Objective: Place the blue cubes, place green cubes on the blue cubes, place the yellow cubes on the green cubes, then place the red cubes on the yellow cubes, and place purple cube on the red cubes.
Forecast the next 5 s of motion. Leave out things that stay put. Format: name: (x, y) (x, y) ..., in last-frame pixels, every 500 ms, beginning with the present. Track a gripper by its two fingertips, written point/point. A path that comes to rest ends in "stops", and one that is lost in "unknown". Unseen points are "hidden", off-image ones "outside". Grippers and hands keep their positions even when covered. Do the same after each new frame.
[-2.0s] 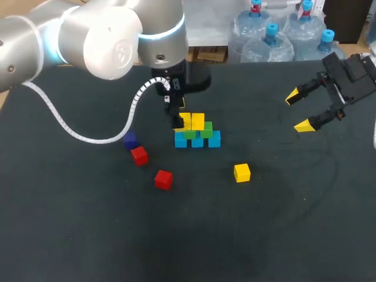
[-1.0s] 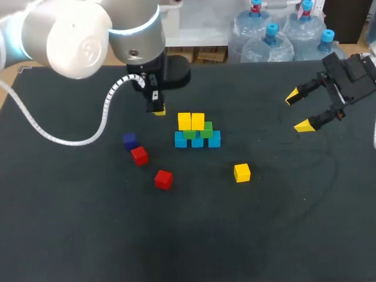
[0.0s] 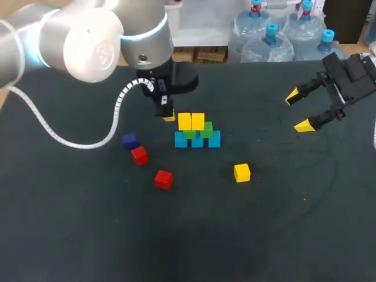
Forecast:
robot's left gripper: (171, 118)/(171, 119) (174, 117)/(174, 117) (175, 117)/(175, 117) (172, 113)/(172, 113) (156, 98)/(154, 111) (126, 98)/(122, 128) (112, 98)/(111, 128) stops
robot's right gripper: (296, 128)/(288, 103) (296, 128)/(288, 103) (296, 128)/(288, 103) (296, 128)/(288, 103) (296, 128)/(288, 103) (296, 128)/(288, 103) (296, 128)/(288, 103) (296, 128)/(288, 103) (296, 128)/(288, 103) (283, 133)/(271, 106) (272, 145)/(258, 119)

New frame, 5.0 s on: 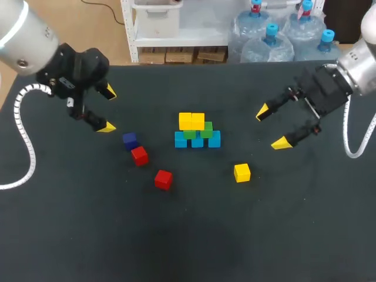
yellow cube: (242, 173) (242, 173) (242, 173) (242, 173) (242, 173) (242, 173) (242, 173) (242, 173) (239, 162) (234, 143) (229, 124)
robot's right gripper: (272, 145)/(258, 119) (268, 167)/(255, 139) (264, 180)/(252, 150) (256, 182)/(246, 153) (252, 186)/(243, 157) (247, 186)/(239, 163) (248, 184)/(239, 160) (244, 177)/(241, 167) (244, 167)/(241, 157) (244, 138)/(242, 128) (232, 126)/(231, 116)

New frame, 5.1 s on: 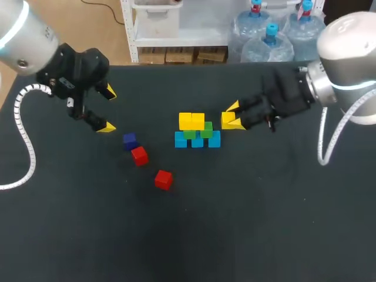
yellow cube: (229, 120) (223, 118) (219, 117) (217, 118) (214, 118) (212, 119) stops
robot's right gripper: (229, 124)/(228, 114) (223, 121)/(222, 111) (221, 121)/(220, 111) (217, 121)/(216, 112) (215, 122)/(215, 113) (214, 122)/(213, 113) stops

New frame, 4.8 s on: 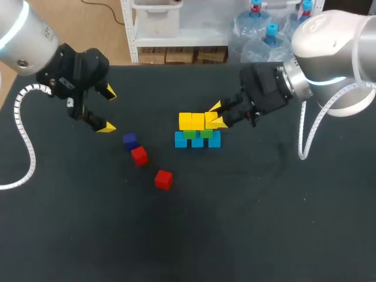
robot's right gripper: (213, 123)/(212, 115) (212, 123)/(211, 115) (212, 123)/(211, 114) (212, 123)/(211, 114) (212, 125)/(211, 113) (213, 126)/(211, 106) (225, 118)/(224, 105) (224, 118)/(224, 118) (221, 118)/(221, 118) stops

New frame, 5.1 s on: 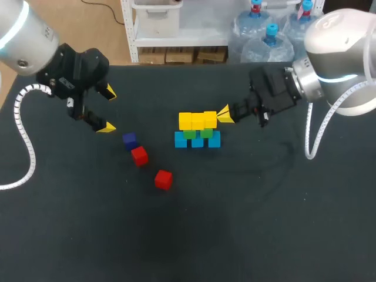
robot's left gripper: (113, 98)/(112, 128) (113, 98)/(112, 128) (113, 98)/(112, 128) (113, 98)/(112, 128) (113, 98)/(112, 128) (113, 98)/(112, 128) (113, 98)/(112, 128) (113, 98)/(112, 128) (113, 98)/(112, 128) (120, 110)/(106, 140) (143, 123)/(116, 147)
robot's right gripper: (219, 119)/(219, 118) (219, 118)/(219, 118) (224, 119)/(224, 119) (236, 126)/(234, 116) (237, 152)/(234, 122) (242, 155)/(238, 124) (277, 149)/(272, 118) (313, 146)/(306, 114) stops

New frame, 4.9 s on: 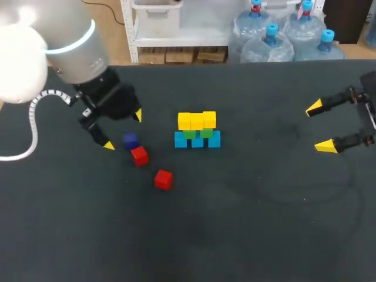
red cube: (139, 156) (139, 156) (139, 156) (139, 156) (139, 156) (140, 156) (142, 146) (139, 120) (138, 102) (151, 103) (167, 101)
robot's left gripper: (138, 120)/(113, 146) (153, 137)/(125, 158) (157, 143)/(129, 162) (150, 150)/(134, 159) (148, 152)/(133, 160) (147, 153)/(137, 158) (148, 141)/(139, 148) (141, 104)/(136, 114) (141, 94)/(139, 104) (153, 96)/(151, 106) (170, 93)/(169, 102)

